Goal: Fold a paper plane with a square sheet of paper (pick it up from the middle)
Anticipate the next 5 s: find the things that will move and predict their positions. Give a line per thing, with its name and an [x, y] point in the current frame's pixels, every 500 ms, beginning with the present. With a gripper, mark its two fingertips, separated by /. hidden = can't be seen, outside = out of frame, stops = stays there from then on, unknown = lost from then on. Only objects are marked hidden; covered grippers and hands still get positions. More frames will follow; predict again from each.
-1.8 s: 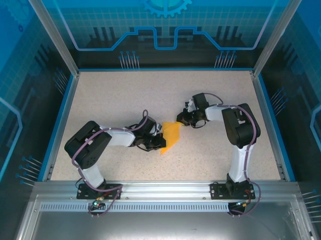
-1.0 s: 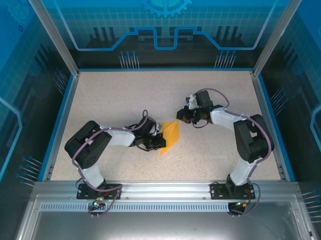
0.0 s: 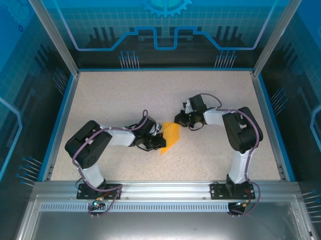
robot's left gripper: [165, 147]/[166, 147] [165, 147]/[166, 147] [165, 147]/[166, 147] [165, 147]/[166, 147] [165, 147]/[165, 147] [165, 147]/[165, 147] [163, 147]/[163, 147] [161, 154]/[161, 154] [156, 155]/[157, 154] [161, 138]/[165, 138] [160, 138]/[165, 137]
robot's right gripper: [174, 122]/[175, 123] [178, 119]/[178, 119] [174, 123]/[174, 123] [177, 121]/[177, 121] [171, 121]/[172, 122] [168, 133]/[169, 133] [168, 133]/[168, 133] [168, 133]/[168, 133] [167, 133]/[168, 133] [176, 129]/[180, 131] [176, 136]/[180, 138]

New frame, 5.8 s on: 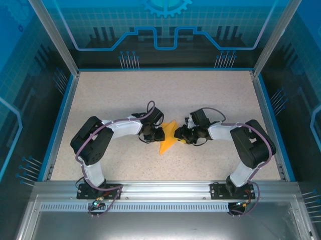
orange folded paper: [168, 134] [168, 134] [168, 134] [168, 134] [173, 134] [179, 133] [180, 133] [172, 135] [163, 137] [160, 138] [161, 139]
robot's left gripper: [159, 140]/[162, 140] [159, 140]/[162, 140] [159, 140]/[162, 140] [159, 140]/[162, 140] [152, 135]/[156, 134] [131, 134]/[138, 132] [121, 136]/[129, 132] [119, 138]/[128, 134] [120, 139]/[130, 135] [131, 141]/[140, 138] [143, 143]/[151, 140]
robot's right gripper: [174, 137]/[178, 139] [172, 136]/[176, 138] [167, 133]/[171, 136] [167, 135]/[168, 136] [169, 129]/[170, 129] [186, 128]/[187, 128] [177, 132]/[178, 132] [165, 139]/[167, 138] [149, 140]/[159, 138] [165, 138]/[166, 138] [163, 139]/[164, 139]

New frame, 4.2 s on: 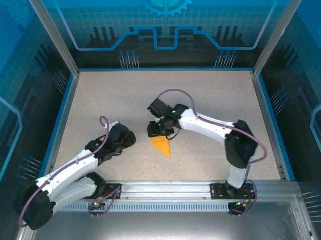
robot's left gripper: [121, 140]/[131, 136] [138, 143]/[147, 140] [144, 143]/[152, 140] [145, 143]/[153, 139] [146, 142]/[154, 139] [147, 142]/[155, 139] [147, 142]/[156, 138] [147, 142]/[156, 139] [148, 143]/[156, 139] [153, 142]/[161, 138] [158, 140]/[161, 139]
robot's right gripper: [151, 135]/[159, 134] [163, 138]/[164, 139] [166, 142]/[166, 142] [166, 137]/[168, 137] [165, 140]/[166, 141] [168, 141]/[170, 142] [167, 137]/[169, 137] [164, 142]/[166, 142] [168, 143]/[169, 143] stops

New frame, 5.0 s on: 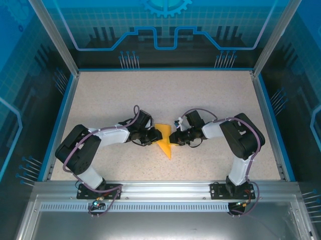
robot's left gripper: [158, 141]/[161, 139] [160, 139]/[161, 139] [162, 136]/[162, 136] [161, 137]/[161, 137] [162, 137]/[162, 137] [162, 137]/[162, 137] [161, 138]/[162, 138] [157, 137]/[164, 133] [159, 136]/[164, 133] stops
robot's right gripper: [168, 143]/[169, 143] [173, 137]/[176, 138] [168, 151]/[176, 147] [164, 150]/[169, 147] [165, 151]/[170, 148] [166, 150]/[168, 148] [168, 149]/[168, 149] stops

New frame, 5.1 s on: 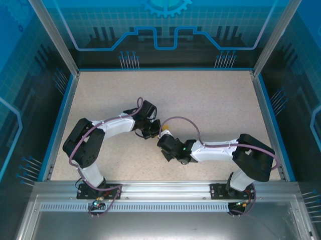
robot's left gripper: [161, 135]/[161, 135] [153, 131]/[161, 127] [153, 133]/[159, 130] [158, 133]/[162, 131] [163, 134]/[167, 131] [166, 136]/[170, 133] [167, 135]/[171, 133] [168, 134]/[172, 132] [167, 134]/[172, 132] [166, 130]/[172, 128] [167, 131]/[173, 128]
robot's right gripper: [169, 147]/[169, 147] [171, 148]/[171, 148] [169, 145]/[169, 145] [167, 145]/[167, 145] [169, 144]/[169, 144] [169, 143]/[169, 143] [170, 143]/[171, 143] [169, 143]/[171, 144] [170, 143]/[171, 143] [169, 140]/[169, 140] [168, 142]/[168, 142]

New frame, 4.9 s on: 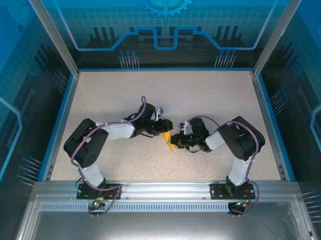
robot's left gripper: [167, 130]/[173, 128] [168, 131]/[174, 128] [168, 132]/[170, 131] [168, 132]/[168, 132] [168, 134]/[168, 134] stops
robot's right gripper: [168, 142]/[168, 142] [168, 142]/[168, 142] [168, 142]/[168, 142] [168, 142]/[168, 142] [168, 142]/[168, 142] [170, 143]/[170, 143] [171, 144]/[171, 144] [172, 146]/[174, 147] [171, 147]/[174, 148] [169, 144]/[174, 145] [169, 144]/[174, 145]

